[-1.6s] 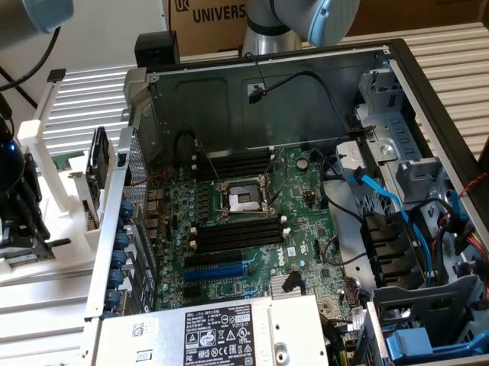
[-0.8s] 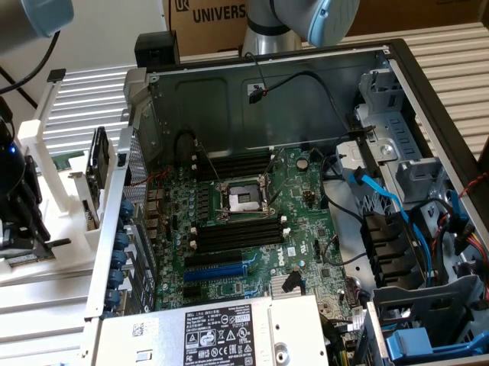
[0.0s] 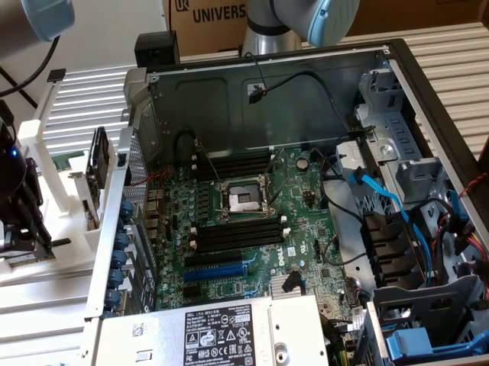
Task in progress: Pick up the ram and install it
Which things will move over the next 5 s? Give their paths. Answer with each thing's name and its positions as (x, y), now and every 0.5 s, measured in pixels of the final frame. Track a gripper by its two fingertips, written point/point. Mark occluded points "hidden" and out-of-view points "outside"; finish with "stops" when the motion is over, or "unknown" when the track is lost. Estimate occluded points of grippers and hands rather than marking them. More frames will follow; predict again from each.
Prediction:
green RAM stick: (31, 252) (31, 252) (31, 252) (30, 251) (30, 250) (28, 248) (25, 244) (21, 240) (16, 236) (11, 232) (8, 223)
black robot gripper: (44, 259)/(48, 243) (44, 257)/(47, 245) (44, 256)/(46, 246) (44, 254)/(46, 247) (43, 252)/(45, 246) (42, 250)/(43, 245) (37, 246)/(38, 240) (32, 241)/(34, 236) (28, 237)/(30, 232) (24, 233)/(25, 228) (18, 225)/(20, 220)

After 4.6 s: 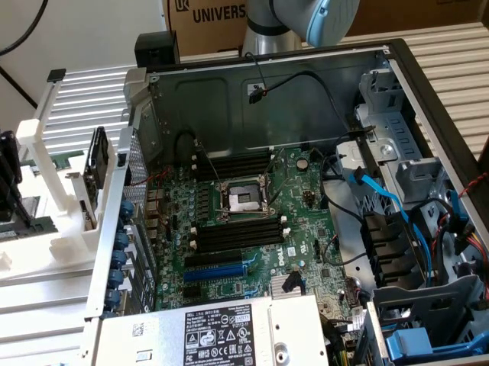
green RAM stick: (10, 231) (7, 221) (4, 212) (2, 202) (1, 187) (5, 163) (8, 140) (12, 116) (21, 99) (40, 91) (60, 83)
black robot gripper: (23, 233)/(24, 227) (17, 223)/(19, 218) (11, 214)/(13, 208) (6, 204)/(7, 199) (5, 188)/(6, 183) (11, 163)/(13, 158) (17, 138)/(19, 133) (24, 113)/(26, 108) (36, 94)/(38, 90) (56, 87)/(58, 82) (76, 79)/(78, 74)

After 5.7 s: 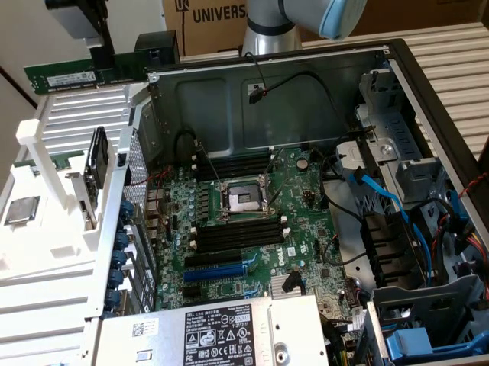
green RAM stick: (86, 72) (108, 68) (130, 64) (152, 60) (177, 61) (202, 62) (214, 66) (218, 74) (222, 81) (225, 89) (226, 97)
black robot gripper: (104, 68)/(105, 63) (127, 64)/(128, 60) (150, 61)/(151, 56) (173, 57)/(173, 53) (198, 58)/(198, 54) (223, 59)/(223, 55) (235, 64)/(235, 59) (238, 71)/(238, 66) (242, 78)/(242, 73) (244, 86)/(244, 81) (245, 94)/(245, 89)

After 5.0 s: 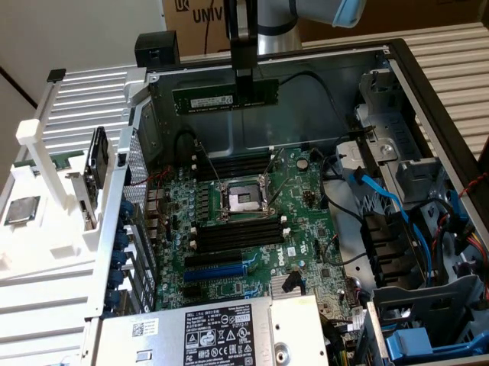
green RAM stick: (226, 97) (228, 105) (230, 112) (234, 118) (234, 118) (234, 118) (234, 120) (234, 123) (233, 131) (232, 138) (231, 145)
black robot gripper: (245, 94)/(245, 89) (246, 103)/(246, 98) (249, 110)/(249, 105) (252, 116)/(252, 111) (252, 116)/(252, 111) (252, 116)/(252, 111) (252, 118)/(252, 113) (251, 121)/(251, 117) (251, 128)/(251, 124) (250, 136)/(250, 131) (248, 143)/(248, 138)

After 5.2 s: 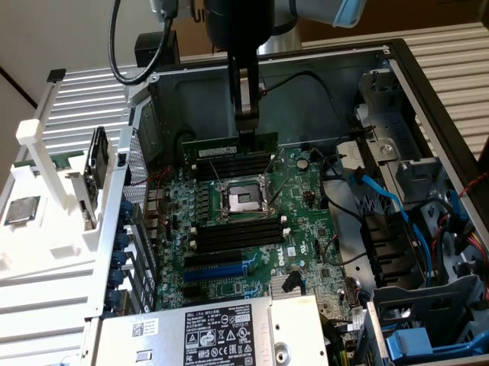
green RAM stick: (231, 148) (231, 154) (232, 161) (234, 169) (235, 178) (236, 184) (237, 191) (238, 197) (238, 201) (239, 205) (239, 209)
black robot gripper: (248, 146)/(248, 141) (248, 152)/(248, 147) (248, 159)/(248, 154) (249, 167)/(249, 163) (251, 175)/(251, 171) (251, 182)/(251, 177) (252, 189)/(252, 184) (253, 195)/(253, 191) (254, 200)/(254, 195) (254, 204)/(254, 199) (255, 208)/(255, 204)

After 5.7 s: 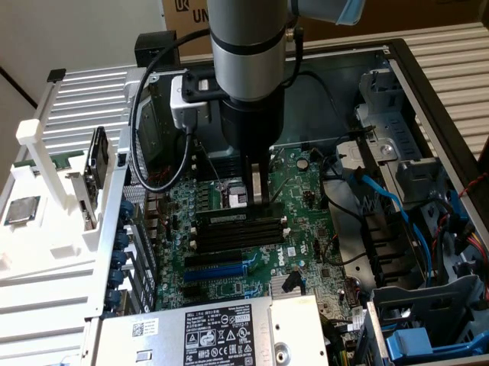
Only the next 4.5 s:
green RAM stick: (240, 215) (240, 217) (240, 219) (240, 221) (240, 222) (239, 224) stops
black robot gripper: (256, 214)/(256, 210) (256, 217)/(256, 212) (257, 219)/(257, 214) (256, 220)/(256, 216) (256, 222)/(256, 217) (256, 223)/(256, 219) stops

